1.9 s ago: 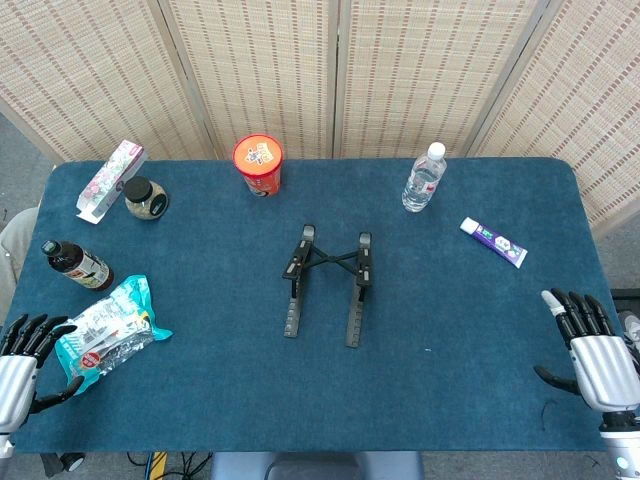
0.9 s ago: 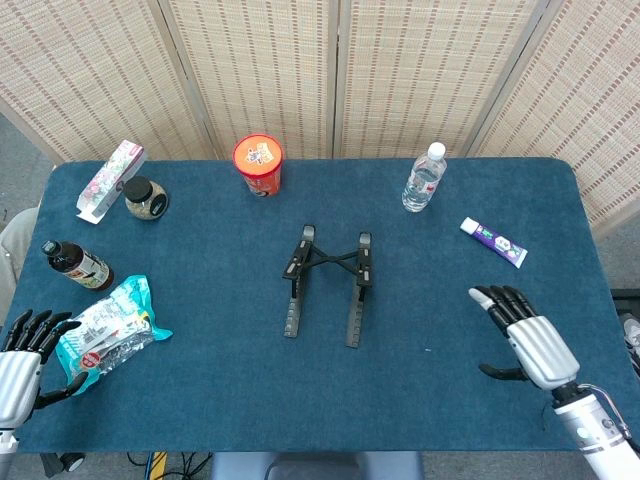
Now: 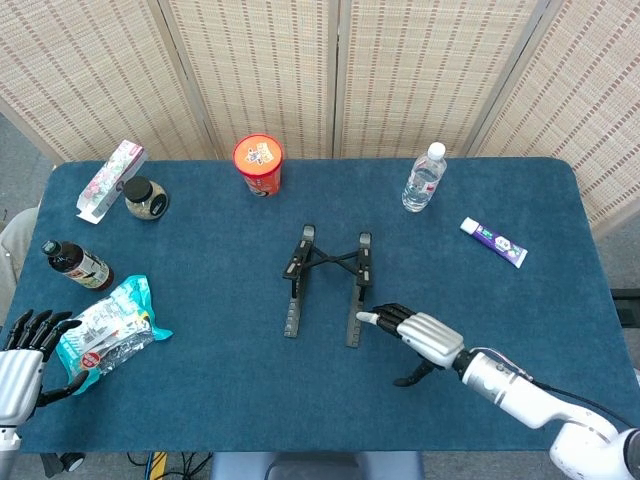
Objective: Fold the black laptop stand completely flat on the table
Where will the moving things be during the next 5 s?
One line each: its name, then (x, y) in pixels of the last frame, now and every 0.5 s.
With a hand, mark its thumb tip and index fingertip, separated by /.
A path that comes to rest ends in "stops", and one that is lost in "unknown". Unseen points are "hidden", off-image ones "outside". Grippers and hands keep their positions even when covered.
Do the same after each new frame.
black folding laptop stand: (328, 279) (328, 278) (330, 273) (333, 260) stops
left robot hand: (88, 372)/(81, 322) (84, 375)/(78, 325) (81, 377)/(74, 328) (79, 378)/(72, 330) (78, 378)/(71, 331) (78, 379)/(71, 332) (75, 380)/(68, 333) (72, 380)/(65, 333) stops
right robot hand: (394, 383)/(358, 315) (360, 354)/(326, 288) (351, 315)/(325, 244) (354, 287)/(336, 215) (355, 274)/(341, 202) (366, 297)/(347, 228) (366, 305)/(345, 240) (364, 301)/(344, 238) (363, 303)/(343, 240) (362, 297)/(342, 234) (357, 314)/(330, 249)

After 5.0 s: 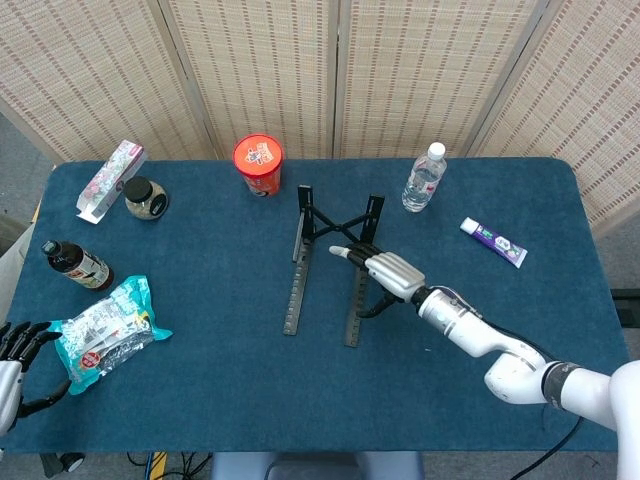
black folding laptop stand: (333, 256) (333, 256) (333, 256) (333, 256) (333, 256) (333, 256) (333, 256) (333, 256) (333, 256) (333, 256) (330, 270)
left robot hand: (70, 381)/(62, 334) (68, 385)/(59, 338) (62, 388)/(53, 342) (58, 390)/(47, 344) (56, 391)/(45, 344) (54, 390)/(43, 344) (64, 386)/(55, 340) (73, 385)/(65, 338) stops
right robot hand: (357, 314)/(330, 249) (319, 316)/(288, 248) (285, 306)/(257, 240) (287, 292)/(267, 228) (289, 284)/(273, 221) (298, 282)/(283, 217) (341, 280)/(326, 206) (388, 266)/(383, 185) (387, 253)/(389, 177) (375, 249)/(380, 178) (373, 284)/(364, 208)

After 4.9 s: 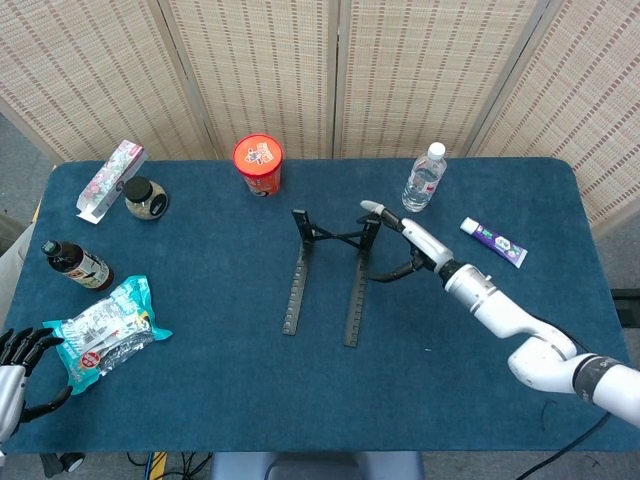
black folding laptop stand: (331, 267) (327, 284) (327, 284) (327, 284) (327, 284) (327, 284) (320, 283) (304, 284) (293, 285) stops
left robot hand: (71, 387)/(64, 340) (76, 366)/(74, 320) (135, 324)/(143, 284) (186, 294)/(199, 257) (202, 286)/(214, 249) (187, 288)/(197, 250) (175, 288)/(185, 250) (165, 286)/(174, 248) (171, 280)/(181, 244) (206, 274)/(220, 240) (233, 278)/(247, 242)
right robot hand: (369, 277)/(362, 203) (390, 311)/(370, 228) (401, 310)/(368, 243) (406, 307)/(363, 254) (397, 295)/(354, 250) (379, 280)/(341, 239) (358, 276)/(321, 235) (340, 274)/(302, 233) (333, 278)/(293, 238) (338, 292)/(298, 257) (336, 304)/(297, 274)

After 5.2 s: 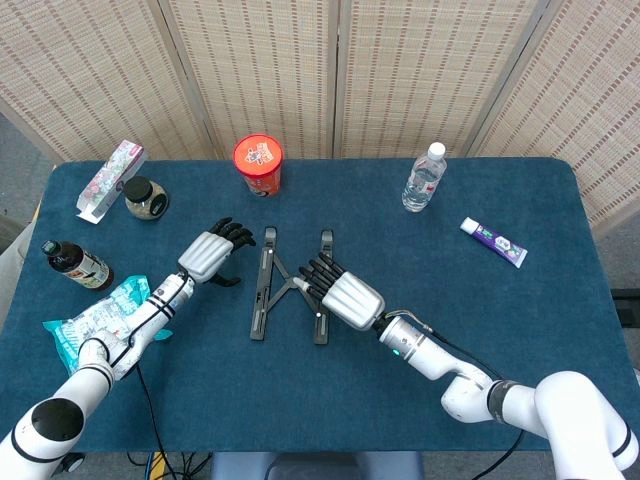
left robot hand: (240, 280)/(255, 244) (241, 277)/(254, 242) (247, 280)/(260, 244) (252, 282)/(264, 245) (253, 282)/(265, 246) (254, 283)/(266, 248) (254, 284)/(267, 249) (257, 284)/(270, 250) (261, 286)/(274, 252) (264, 289)/(279, 255) (265, 290)/(280, 256)
right robot hand: (334, 308)/(295, 280) (334, 310)/(294, 283) (330, 310)/(288, 285) (329, 309)/(284, 282) (327, 310)/(276, 285) (324, 311)/(272, 287) (321, 310)/(269, 284) (317, 310)/(264, 285) (313, 309)/(260, 285) (310, 307)/(256, 282) (305, 306)/(251, 281)

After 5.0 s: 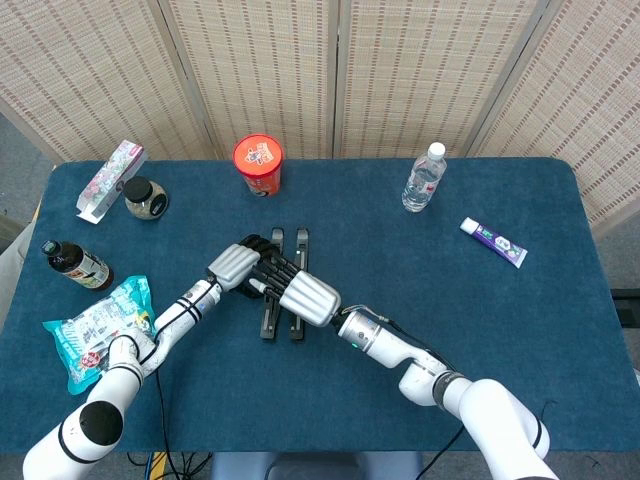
left robot hand: (265, 290)/(280, 256) (236, 279)/(247, 242) (197, 266)/(202, 226) (170, 266)/(171, 225) (162, 267)/(162, 225) (159, 268)/(159, 227) (159, 269)/(159, 227) (161, 269)/(161, 228) (163, 269)/(164, 228) (160, 277)/(162, 235) (129, 303)/(128, 258)
right robot hand: (305, 306)/(251, 281) (313, 309)/(261, 284) (312, 307)/(271, 292) (306, 305)/(257, 300) (304, 303)/(253, 301) (303, 302)/(249, 301) (301, 300)/(249, 298) (298, 298)/(247, 296) (299, 297)/(245, 290) (349, 292)/(304, 255) (457, 295)/(438, 237)

